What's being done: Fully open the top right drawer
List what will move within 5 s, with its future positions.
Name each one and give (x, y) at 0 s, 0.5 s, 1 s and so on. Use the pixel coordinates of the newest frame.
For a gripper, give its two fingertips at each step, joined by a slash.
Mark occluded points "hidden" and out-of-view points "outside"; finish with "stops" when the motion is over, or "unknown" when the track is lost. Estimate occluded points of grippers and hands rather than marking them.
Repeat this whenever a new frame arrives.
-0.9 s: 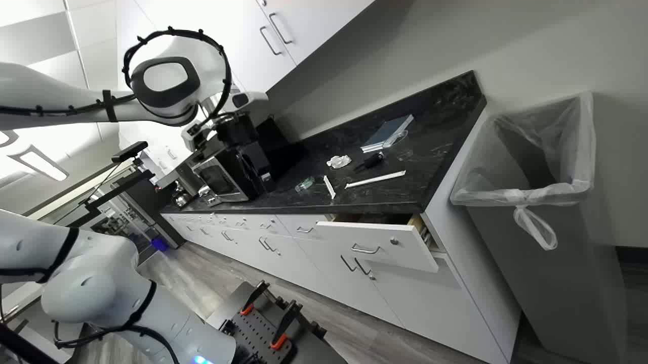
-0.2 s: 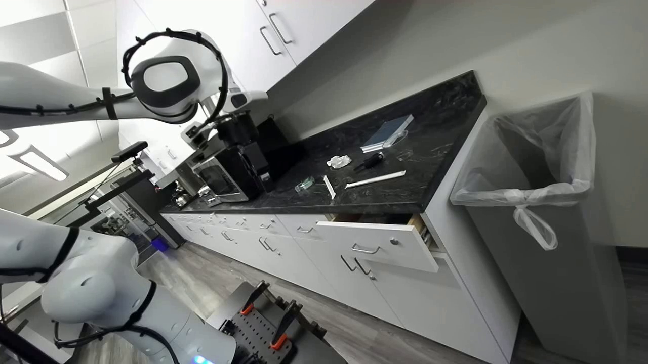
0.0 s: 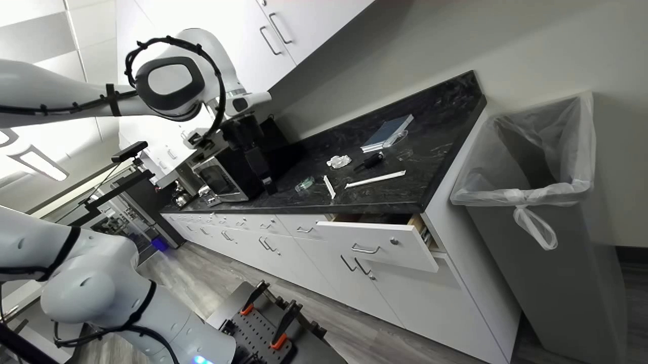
white drawer with metal handle: (382, 240) (382, 240) (382, 240) (382, 240) (382, 240) (382, 240) (382, 240) (382, 240) (376, 248) (370, 256) (363, 263)
gripper: (275, 192)/(272, 186) (303, 221)/(304, 202) (311, 230)/(312, 208) (319, 235)/(322, 209) (332, 242)/(337, 214) (355, 251)/(360, 223) (371, 249)/(374, 222) (376, 241)/(377, 226) (375, 241)/(376, 230) (357, 271)/(360, 260) (334, 312)/(339, 301)

